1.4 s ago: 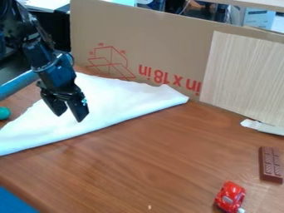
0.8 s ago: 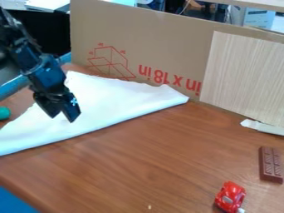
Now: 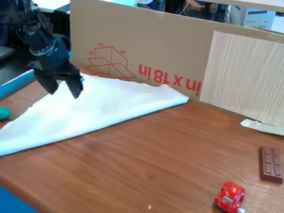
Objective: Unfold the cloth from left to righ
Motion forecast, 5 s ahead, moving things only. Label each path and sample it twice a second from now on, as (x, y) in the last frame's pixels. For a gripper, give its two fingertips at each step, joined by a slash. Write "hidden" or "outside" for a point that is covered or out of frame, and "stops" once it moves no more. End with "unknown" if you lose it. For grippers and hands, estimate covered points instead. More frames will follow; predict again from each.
black robot gripper: (52, 94)/(76, 98) (56, 87)/(79, 89) (60, 81)/(83, 80) (63, 76)/(85, 74) (62, 75)/(84, 72) (65, 77)/(88, 75) (69, 81)/(87, 80) (74, 82)/(82, 83) (79, 77)/(83, 78) (81, 81)/(86, 81) (78, 83)/(82, 83)

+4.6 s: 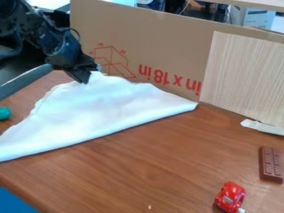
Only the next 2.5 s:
white cloth: (90, 113) (90, 112) (89, 112) (90, 113) (97, 121) (105, 131)
black robot gripper: (82, 83)/(86, 83) (77, 83)/(81, 83) (72, 83)/(76, 83) (68, 88)/(72, 89) (67, 116)/(71, 117) (68, 164)/(72, 165)

